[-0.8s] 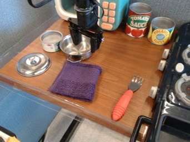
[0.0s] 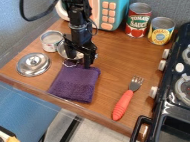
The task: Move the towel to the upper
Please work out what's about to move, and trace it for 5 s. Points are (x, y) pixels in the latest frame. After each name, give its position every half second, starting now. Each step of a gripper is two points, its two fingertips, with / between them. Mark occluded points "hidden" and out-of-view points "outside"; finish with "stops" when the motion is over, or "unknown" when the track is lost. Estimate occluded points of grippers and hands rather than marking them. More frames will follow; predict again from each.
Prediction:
purple towel: (75, 82) (76, 85) (78, 88) (86, 88) (91, 87) (91, 87) (92, 88) (95, 83) (100, 76) (108, 67) (123, 54)
steel pot: (74, 51) (69, 54) (63, 58) (64, 60) (65, 62) (65, 62) (65, 60) (67, 58) (68, 54) (71, 50) (73, 49)
short tin can: (51, 41) (51, 41) (51, 41) (51, 41) (51, 41) (51, 41) (51, 41) (50, 40) (48, 39) (45, 38) (44, 38)
black robot gripper: (71, 58)/(87, 68) (68, 61)/(84, 72) (68, 66)/(83, 79) (70, 56)/(87, 66) (73, 49)/(90, 57) (75, 55)/(92, 65) (78, 75)/(94, 87) (83, 80)/(99, 92) (91, 74)/(106, 86) (101, 66)/(116, 77) (116, 53)/(131, 63)

